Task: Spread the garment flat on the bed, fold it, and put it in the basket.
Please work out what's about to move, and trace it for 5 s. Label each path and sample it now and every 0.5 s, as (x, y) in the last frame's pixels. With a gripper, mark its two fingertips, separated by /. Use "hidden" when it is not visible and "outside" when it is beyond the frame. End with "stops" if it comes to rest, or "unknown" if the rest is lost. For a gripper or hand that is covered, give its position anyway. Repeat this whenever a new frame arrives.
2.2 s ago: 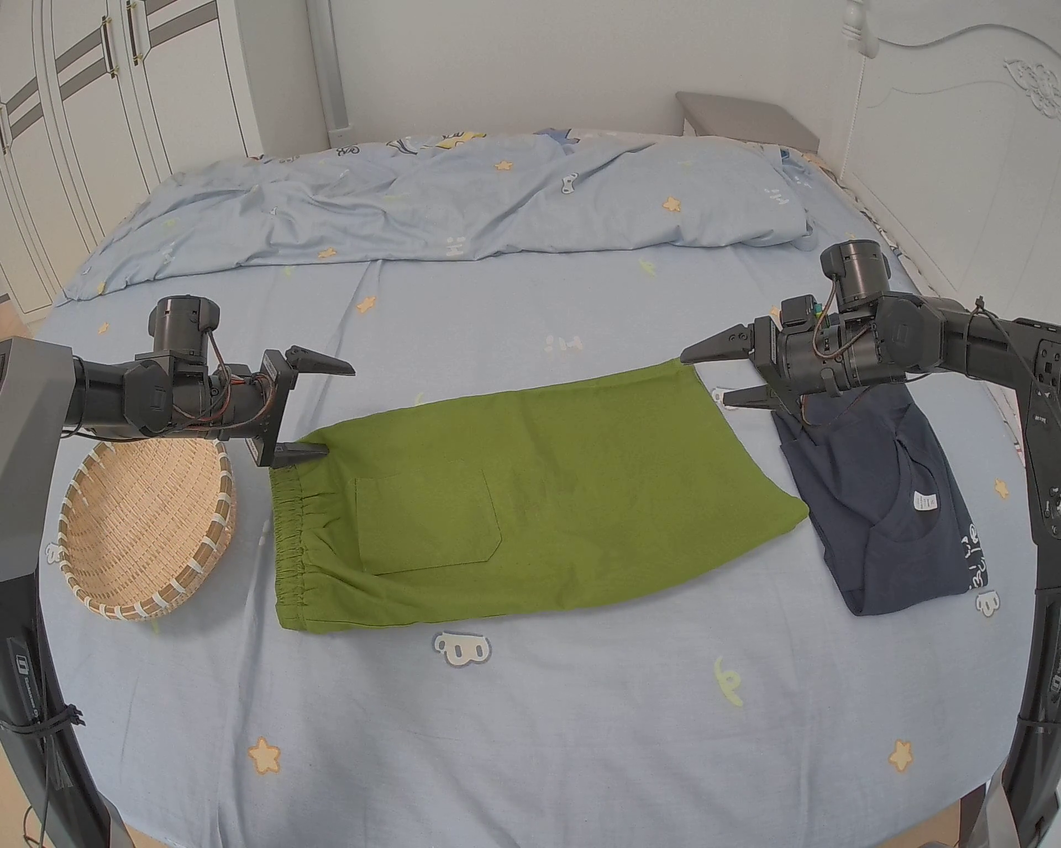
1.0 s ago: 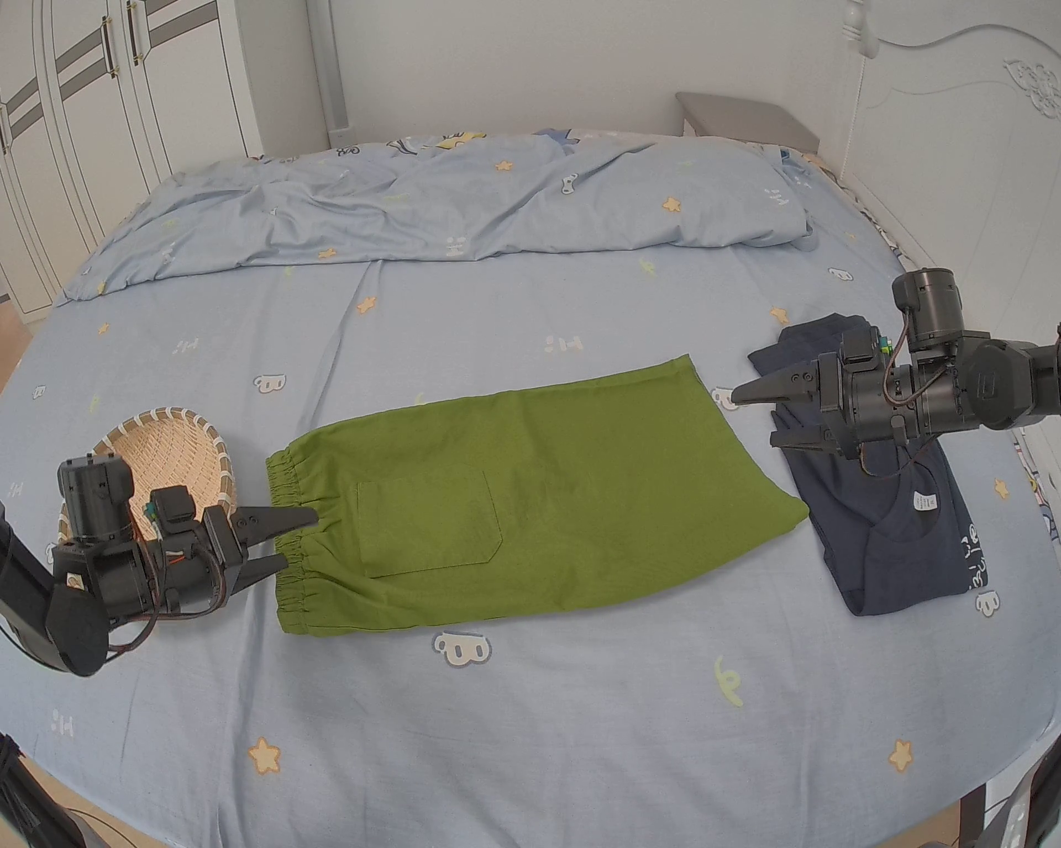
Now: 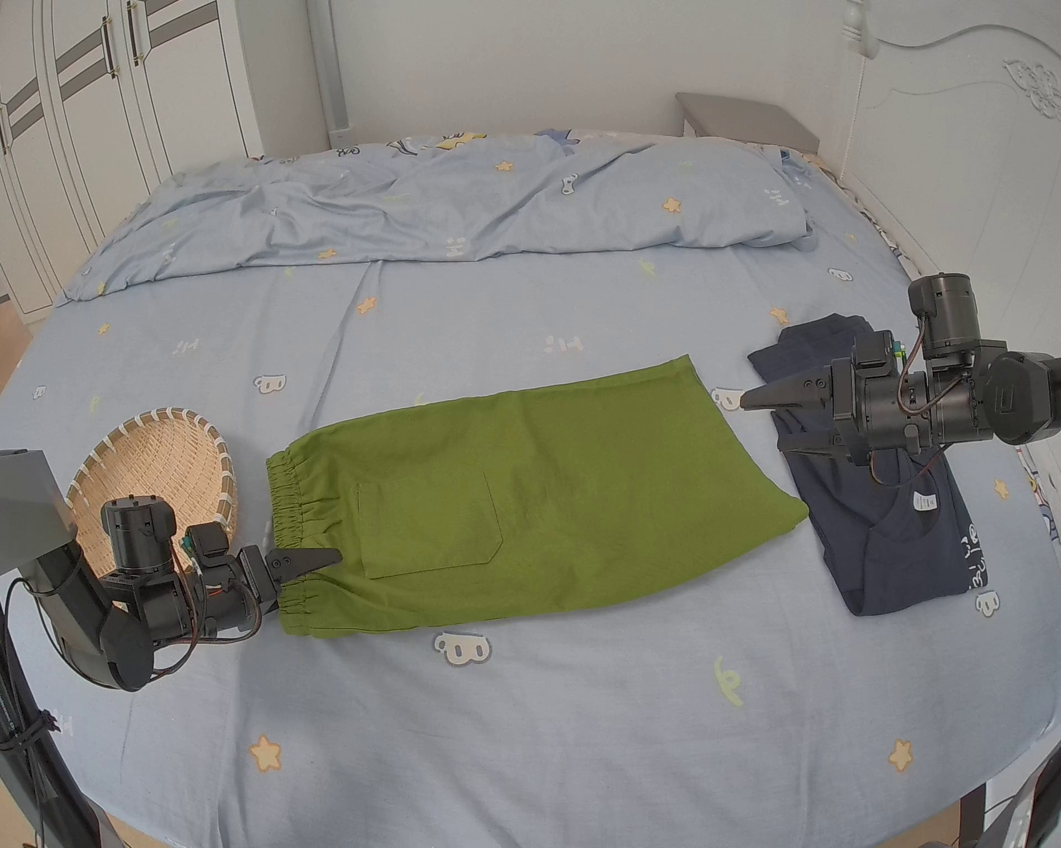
green shorts: (524, 499) (523, 500) (519, 504) (512, 504) (512, 504) (511, 504) (513, 521) (521, 582) (526, 654) (508, 683) (474, 686)
robot's left gripper: (302, 583)/(333, 552) (313, 567)/(326, 550) (314, 583)/(318, 574) (292, 550)/(295, 542) (292, 550)/(296, 541) (292, 549)/(295, 540) (291, 553)/(295, 545) (275, 610)/(280, 603) (263, 678)/(269, 674) (251, 691)/(256, 687) (184, 665)/(190, 662)
robot's right gripper: (738, 403)/(774, 442) (746, 402)/(781, 441) (748, 425)/(784, 461) (731, 466)/(767, 500) (707, 503)/(744, 532) (732, 519)/(735, 522) (740, 520)/(744, 523) (782, 589)/(785, 591) (797, 708)/(800, 708) (778, 731)/(810, 725) (822, 622)/(846, 625)

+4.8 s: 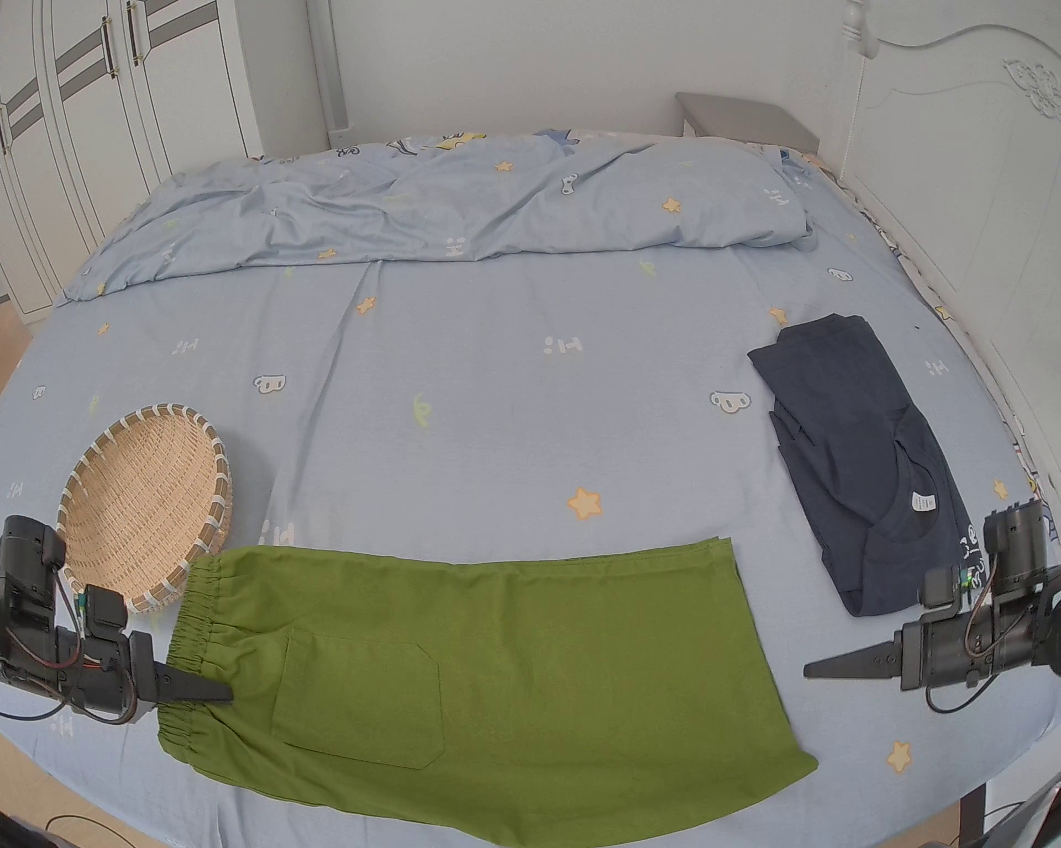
green shorts: (487, 691) (454, 680) (462, 672) (524, 672) (555, 680) (576, 688) (597, 697) (595, 697) (596, 697) (603, 697) (606, 697)
robot's left gripper: (219, 690)/(225, 686) (170, 633)/(177, 631) (239, 595)/(250, 599) (407, 598)/(424, 607) (540, 630)/(558, 641) (629, 632)/(741, 685) (576, 628)/(689, 637) (401, 640)/(471, 622) (434, 680)/(500, 670) (487, 679)/(551, 670) (523, 711)/(556, 708)
robot's right gripper: (801, 673)/(830, 670) (836, 589)/(856, 591) (841, 581)/(861, 584) (845, 576)/(865, 580) (848, 571)/(868, 576) (846, 574)/(867, 579) (840, 584)/(861, 587) (737, 701)/(772, 670) (642, 771)/(689, 732) (665, 793)/(710, 757) (683, 767)/(726, 738)

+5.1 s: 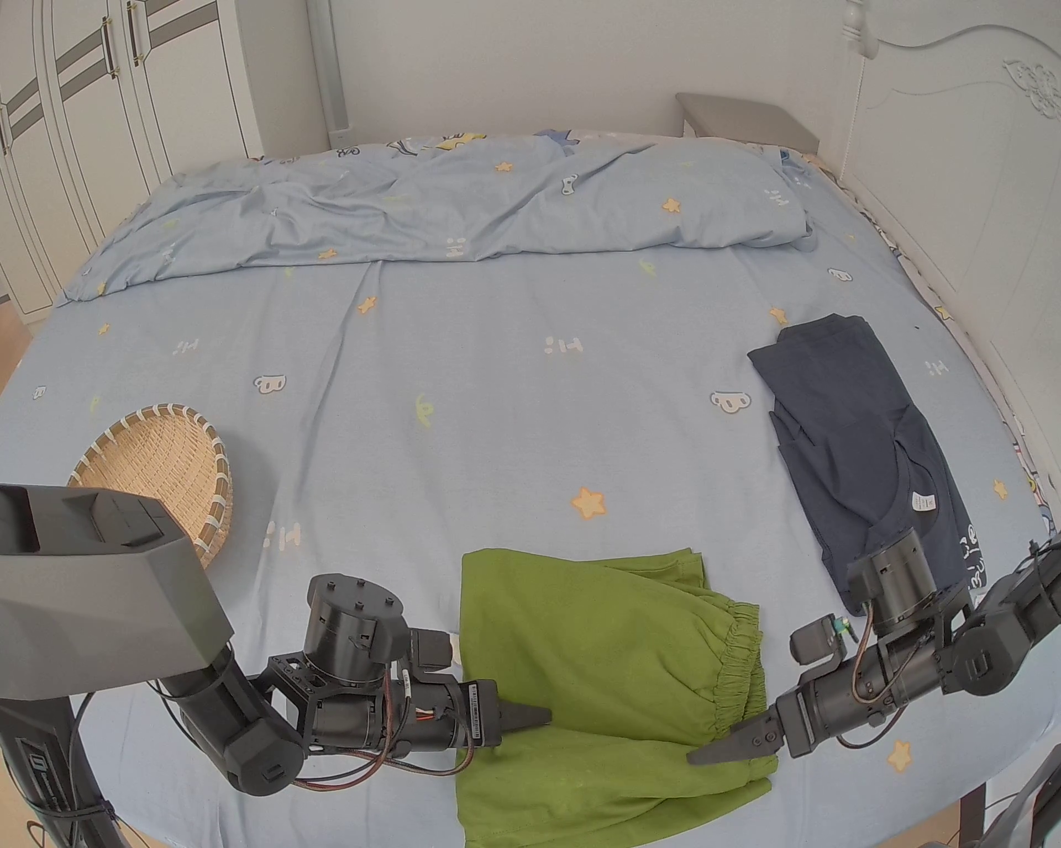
green shorts: (607, 697) (511, 666) (418, 560) (388, 554) (382, 534) (392, 497) (350, 449) (313, 450) (301, 487) (288, 524) (282, 538)
robot's left gripper: (533, 709)/(543, 708) (458, 643)/(462, 640) (385, 484)/(388, 479) (351, 462)/(355, 456) (351, 460)/(355, 454) (369, 416)/(373, 410) (325, 327)/(329, 321) (222, 366)/(224, 361) (212, 485)/(214, 480) (229, 520)/(232, 514) (201, 537)/(244, 478)
robot's right gripper: (688, 754)/(730, 727) (761, 601)/(786, 608) (820, 511)/(833, 539) (820, 513)/(833, 540) (818, 514)/(832, 541) (822, 515)/(834, 540) (827, 511)/(837, 536) (826, 518)/(836, 540) (828, 536)/(832, 550) (823, 549)/(827, 558) (820, 554)/(824, 562)

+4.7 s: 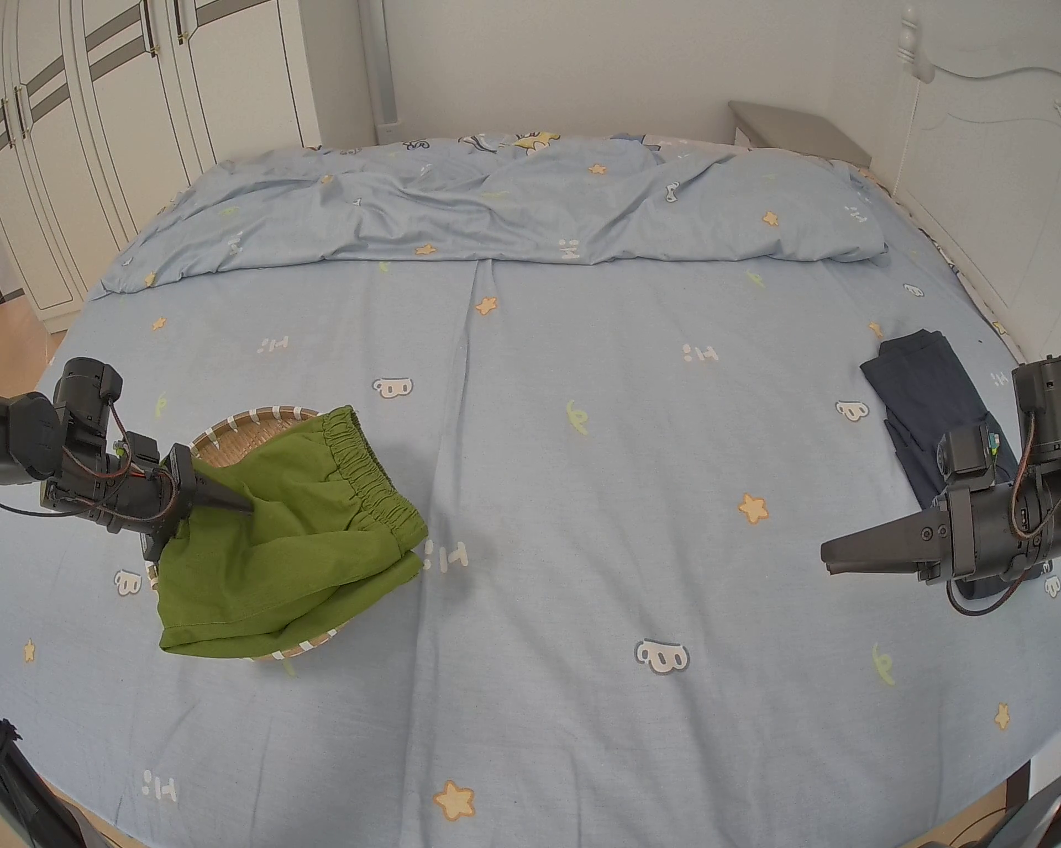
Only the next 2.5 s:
robot's left gripper: (225, 531)/(245, 501) (176, 559)/(225, 500) (97, 566)/(167, 541) (36, 639)/(92, 647) (36, 700)/(87, 718) (46, 707)/(121, 751)
robot's right gripper: (820, 554)/(825, 562) (819, 557)/(823, 565) (873, 617)/(867, 592) (958, 780)/(954, 701) (965, 839)/(977, 750) (993, 729)/(1040, 680)

